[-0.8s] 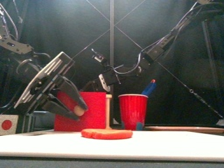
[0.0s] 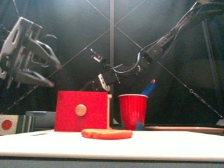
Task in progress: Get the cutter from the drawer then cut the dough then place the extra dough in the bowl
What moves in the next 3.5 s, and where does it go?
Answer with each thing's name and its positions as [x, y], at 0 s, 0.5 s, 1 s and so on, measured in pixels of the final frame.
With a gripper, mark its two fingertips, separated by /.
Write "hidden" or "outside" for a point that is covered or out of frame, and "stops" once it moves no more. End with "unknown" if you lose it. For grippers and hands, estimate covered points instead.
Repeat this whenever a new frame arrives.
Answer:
round metal cutter with handle: hidden hidden hidden hidden hidden [97, 67] [137, 84] [172, 109]
left gripper: [60, 68]/[54, 85] [61, 19]/[65, 30] [60, 18]/[64, 28] [59, 16]/[64, 25] [60, 19]/[63, 28] [60, 24]/[63, 33] [63, 29]/[64, 36] [66, 34]/[67, 41]
right gripper: [74, 96]/[75, 98] [76, 80]/[77, 82] [81, 89]/[84, 90] [87, 98]/[90, 99] [92, 84]/[95, 86] [97, 64]/[100, 66] [137, 72]/[140, 74] [169, 95]/[172, 97]

